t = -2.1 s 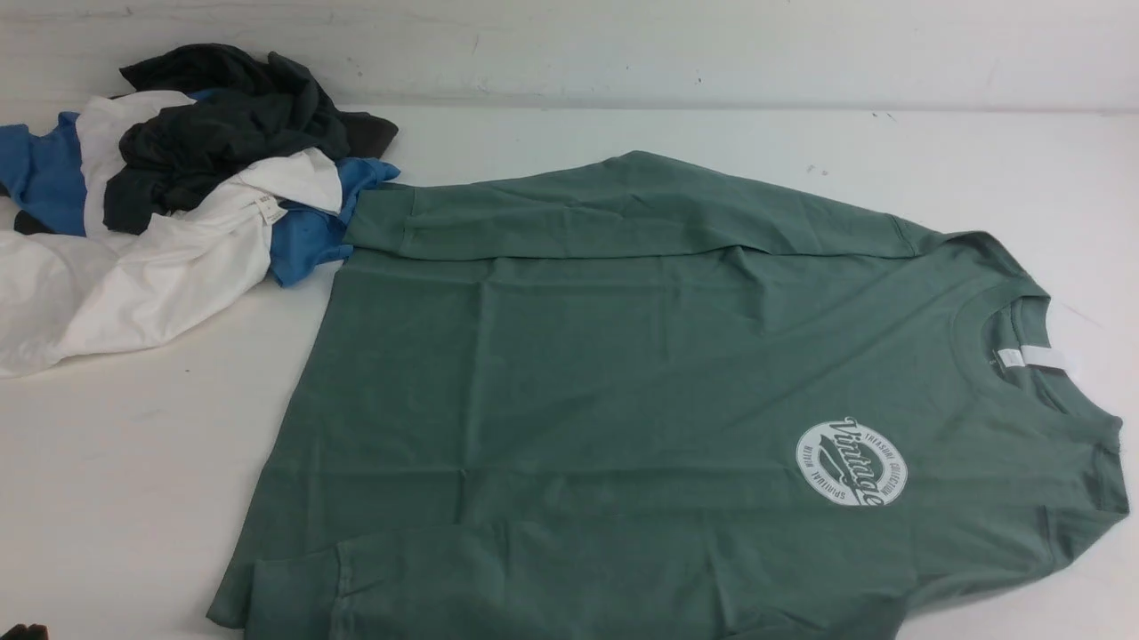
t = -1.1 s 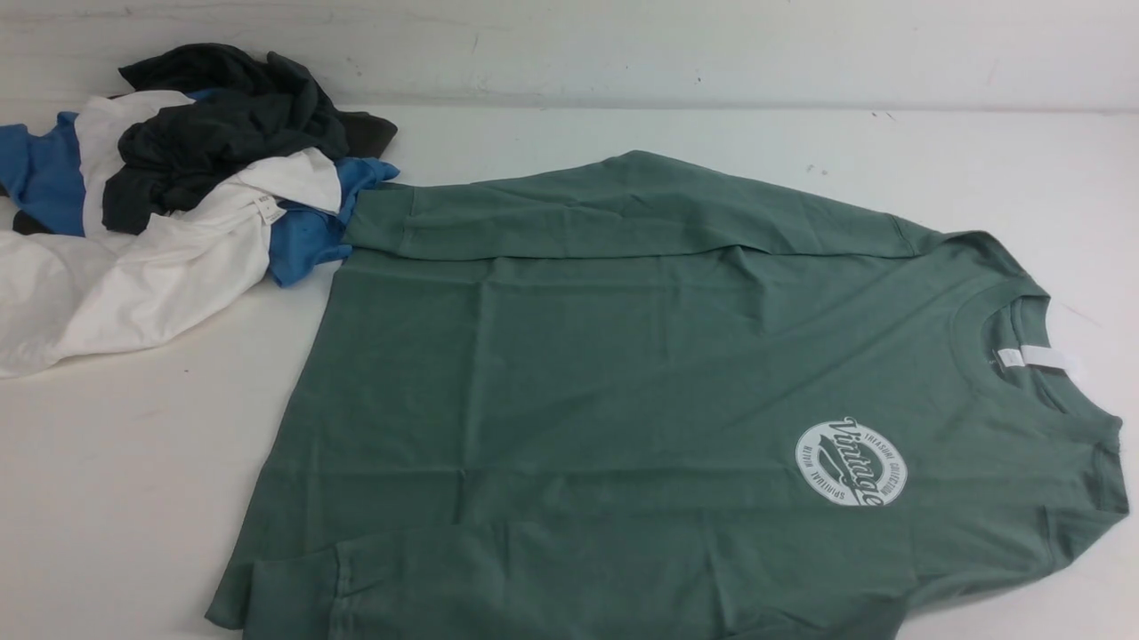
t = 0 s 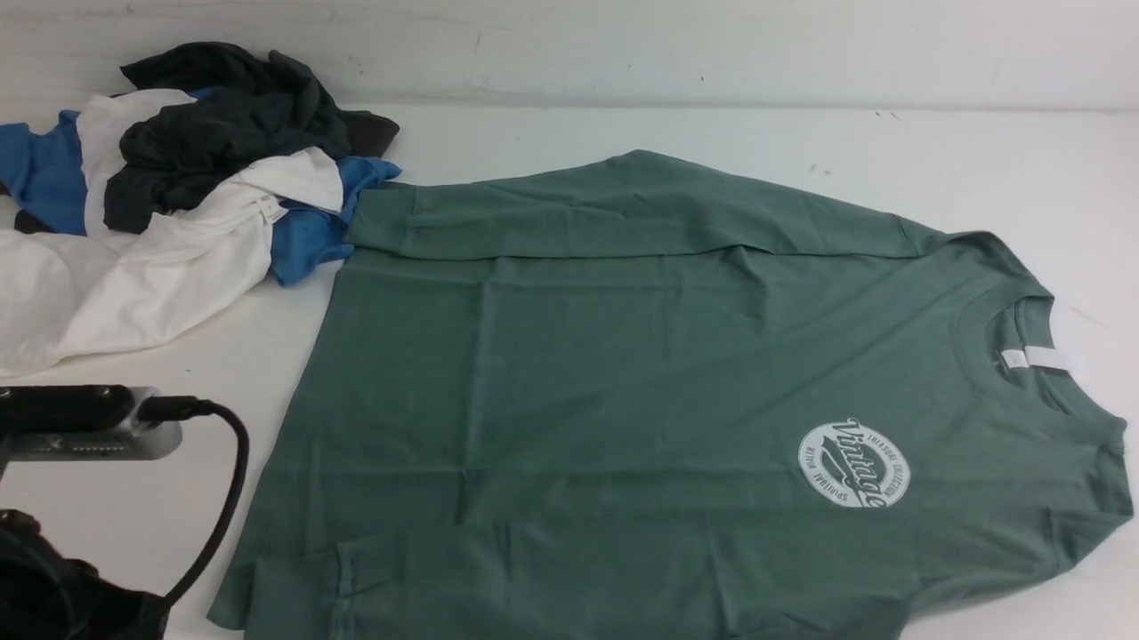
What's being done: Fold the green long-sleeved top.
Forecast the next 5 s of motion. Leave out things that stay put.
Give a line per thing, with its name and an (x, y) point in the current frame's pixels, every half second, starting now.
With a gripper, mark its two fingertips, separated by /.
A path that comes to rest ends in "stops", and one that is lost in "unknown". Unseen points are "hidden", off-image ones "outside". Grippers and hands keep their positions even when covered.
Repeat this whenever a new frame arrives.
green long-sleeved top: (655, 412) (655, 412) (655, 412) (655, 412) (655, 412) (650, 406) (638, 396) (630, 391) stops
robot's left gripper: outside (227, 561)/(227, 561) (235, 570)/(270, 577) (267, 571)/(311, 580) (285, 571)/(291, 572) (355, 292)/(360, 294) (352, 211)/(357, 212) (354, 251)/(359, 253) (316, 238)/(342, 249) (317, 179)/(367, 186) (328, 222)/(372, 218)
robot's right gripper: outside outside (1079, 522)/(1079, 522) (1060, 514)/(1060, 514) (1047, 507)/(1048, 507) (1044, 474)/(1044, 474) (1043, 479)/(1044, 478) (1065, 472)/(1066, 472) (991, 495)/(992, 494) (977, 485)/(978, 485) (972, 472)/(972, 472)

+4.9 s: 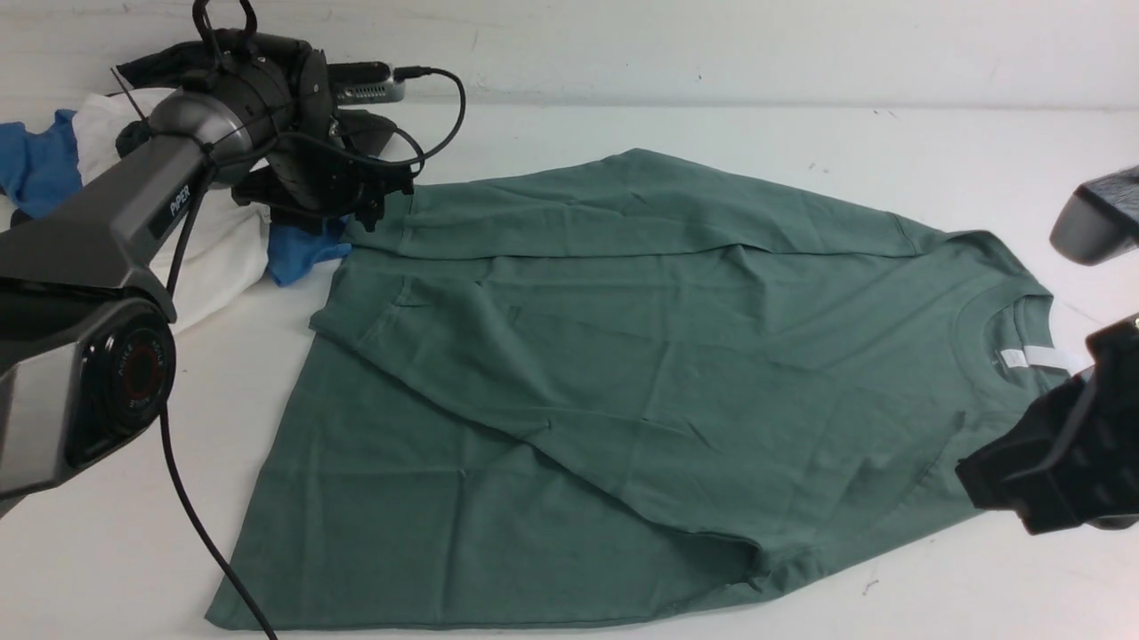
robot's left gripper: (329, 222)/(374, 220) (342, 225)/(384, 220) (355, 229)/(379, 226) (357, 197)/(358, 197) (326, 163)/(327, 162) (376, 181)/(377, 181) (306, 302)/(308, 302) (314, 374)/(344, 375) (203, 540)/(238, 543) (170, 603)/(182, 603) (191, 610)/(260, 606)
robot's right gripper: (974, 478)/(975, 478) (970, 469)/(971, 468) (970, 469)/(971, 468) (970, 465)/(971, 465) (990, 412)/(991, 411) (996, 424)/(997, 424) (989, 433)/(990, 432) (975, 426)/(976, 426) (974, 430)/(975, 430) (968, 434)/(969, 434) (958, 423)/(959, 423)

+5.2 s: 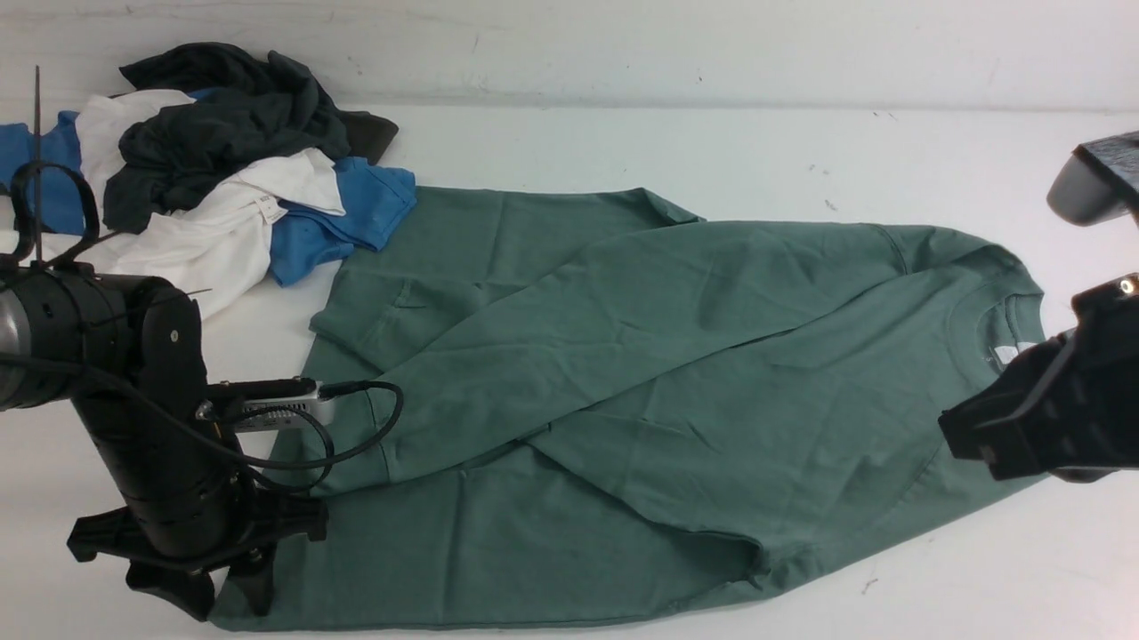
green long-sleeved top: (621, 402) (624, 411) (626, 420) (624, 420) (649, 448) (679, 420) (679, 393) (671, 371) (664, 349) stops
robot's left gripper: (207, 613)/(259, 609) (202, 591)/(205, 592) (176, 584)/(180, 584) (177, 584)/(180, 584) (172, 588)/(175, 588) (199, 418)/(203, 418) (297, 179)/(300, 179) (313, 236)/(316, 235) (260, 240)/(294, 235) (289, 118)/(291, 118) (397, 324)/(397, 324)
robot's right gripper: (955, 428)/(956, 428) (930, 552)/(930, 551) (770, 584)/(808, 541) (728, 582)/(784, 553) (806, 616)/(809, 615) (860, 497)/(863, 494) (800, 240)/(803, 239) (741, 227)/(744, 226) (720, 216)/(773, 196) (835, 71)/(852, 66) (1050, 273)/(1072, 271)

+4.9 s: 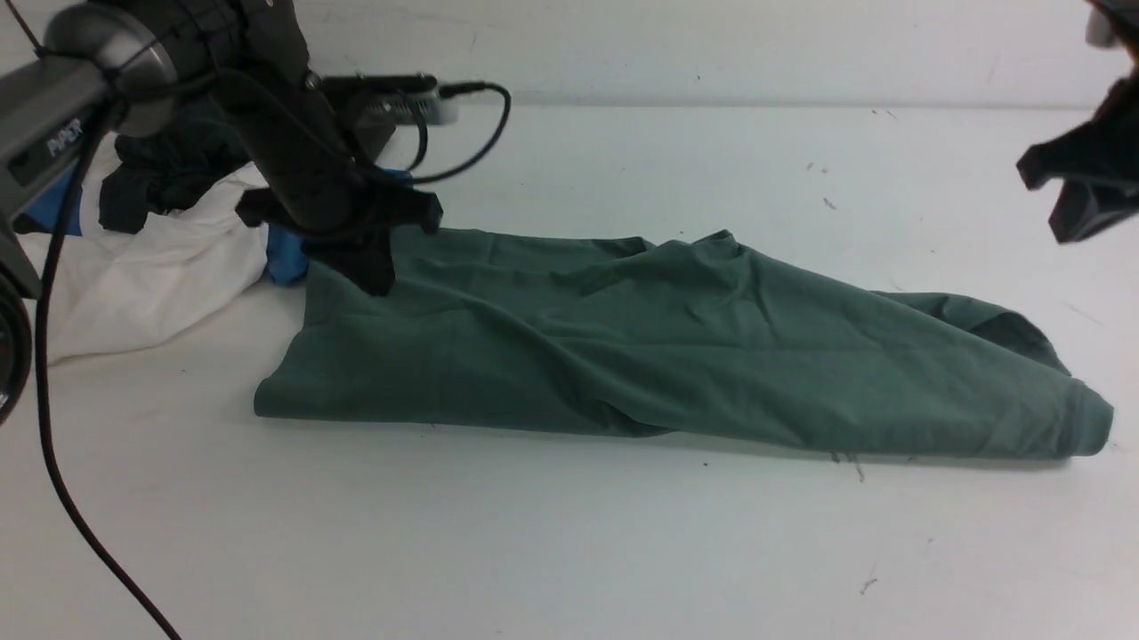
green long-sleeved top: (662, 345) (658, 347) (656, 349) (671, 342) (650, 337) (645, 336) (641, 334) (640, 334) (631, 325) (617, 309) (619, 312)
robot's left gripper: (381, 283)/(381, 283) (382, 385)/(382, 385) (377, 384)/(377, 384) (380, 384)/(380, 384) (379, 378)/(379, 378) (311, 225)/(311, 225) (322, 228)/(356, 229) (336, 242)/(359, 243) (350, 149)/(353, 149) (345, 147)/(348, 147) (335, 150)/(339, 150)
robot's right gripper: (1057, 229)/(1064, 228) (969, 349)/(1033, 340) (974, 341)/(977, 341) (1013, 290)/(1015, 290) (995, 283)/(1036, 277) (1000, 261)/(1039, 261) (961, 257)/(989, 258) (956, 256)/(984, 257) (899, 230)/(924, 229) (747, 150)/(774, 144) (669, 219)/(710, 212)

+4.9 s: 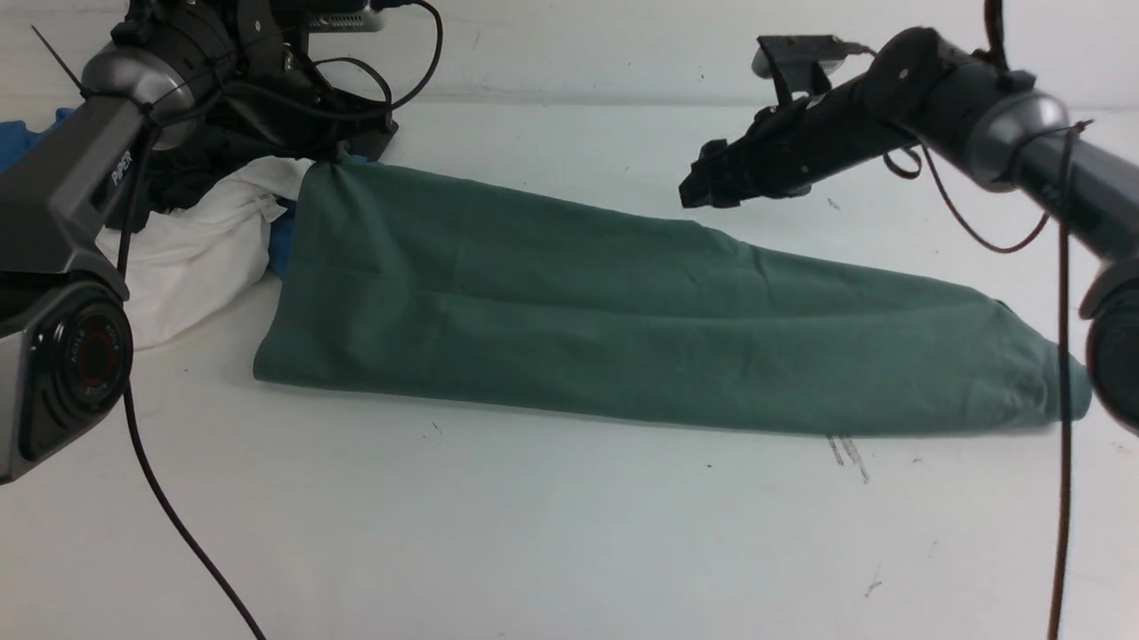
green long-sleeved top: (619, 311) (619, 315) (630, 268) (637, 282) (644, 295) (641, 315) (638, 336) (643, 385) (644, 396) (643, 396) (677, 387)
robot's left gripper: (335, 150)/(339, 150) (333, 149)/(336, 149) (336, 115)/(339, 116) (331, 141)/(363, 143) (343, 136)/(345, 137) (399, 307)/(399, 307) (383, 348)/(383, 348) (316, 455)/(316, 455) (270, 412)/(270, 412) (277, 380)/(277, 380) (276, 392)/(276, 392)
robot's right gripper: (685, 189)/(728, 182) (676, 236)/(681, 235) (692, 158)/(694, 158) (676, 159)/(712, 149) (801, 90)/(806, 89) (835, 315)/(836, 315) (856, 388)/(856, 388) (932, 509)/(933, 509) (1087, 443)/(1087, 443) (1021, 350)/(1095, 366) (994, 391)/(1014, 392)

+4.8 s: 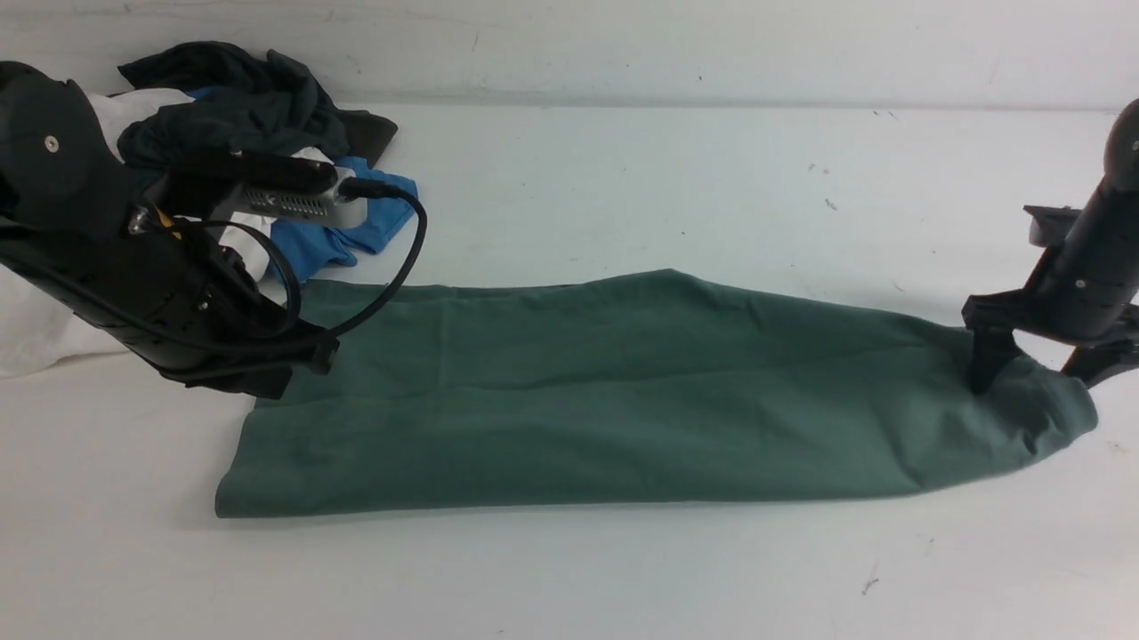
green long-sleeved top: (643, 396) (729, 374) (773, 363) (664, 396) (632, 398) (626, 398) (626, 398) (626, 398) (616, 399) (589, 402) (563, 404)
robot's left gripper: (277, 383)/(277, 383) (269, 407)/(270, 407) (288, 407)/(288, 407) (313, 406)/(313, 406) (314, 404)/(314, 404) (324, 392)/(324, 392) (427, 352)/(433, 353) (459, 377)/(504, 384) (500, 384)/(501, 384) (452, 319)/(453, 319) (407, 348)/(408, 348)
robot's right gripper: (973, 390)/(1052, 397) outside (917, 143)/(930, 144) (586, 307)/(598, 308) (475, 318)/(519, 333) (601, 218)/(650, 217) (709, 320)/(709, 320) (705, 320)/(705, 320) (704, 322)/(705, 322) (699, 385)/(699, 385) (689, 413)/(690, 413)

